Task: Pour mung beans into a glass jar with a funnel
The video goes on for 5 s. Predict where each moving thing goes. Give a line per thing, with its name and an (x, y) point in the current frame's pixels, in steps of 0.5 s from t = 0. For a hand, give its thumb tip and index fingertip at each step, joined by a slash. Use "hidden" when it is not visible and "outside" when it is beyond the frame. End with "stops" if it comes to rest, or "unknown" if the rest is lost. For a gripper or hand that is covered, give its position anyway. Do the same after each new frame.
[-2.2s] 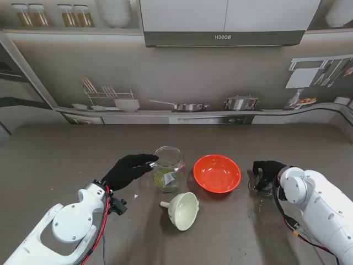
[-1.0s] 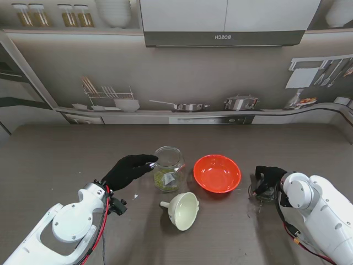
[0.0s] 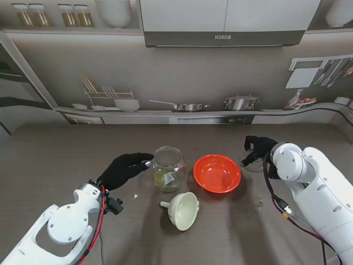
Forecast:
clear glass jar lid: (253, 161) (219, 143) (189, 140) (174, 145) (167, 151) (167, 153) stops
left hand: (149, 163)/(153, 156) (146, 161)/(149, 153) (143, 160)/(146, 152) stops
right hand: (241, 165)/(247, 150) (208, 149)/(213, 132) (178, 147)/(182, 128) (163, 152)/(167, 133) (157, 158)/(159, 138) (158, 162)/(158, 142) (160, 162)/(158, 142) stops

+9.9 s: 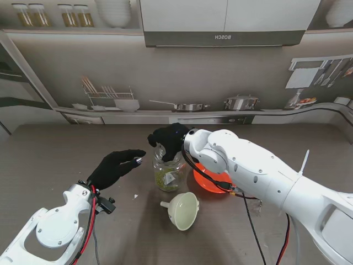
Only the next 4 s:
right hand: (164, 160)/(153, 146) (165, 163)/(152, 147) (165, 162)/(154, 141) (165, 155)/(157, 133) (167, 150)/(160, 127) (174, 146)/(172, 125) (182, 150)/(183, 130) (191, 161)/(191, 139) (194, 166)/(194, 145)

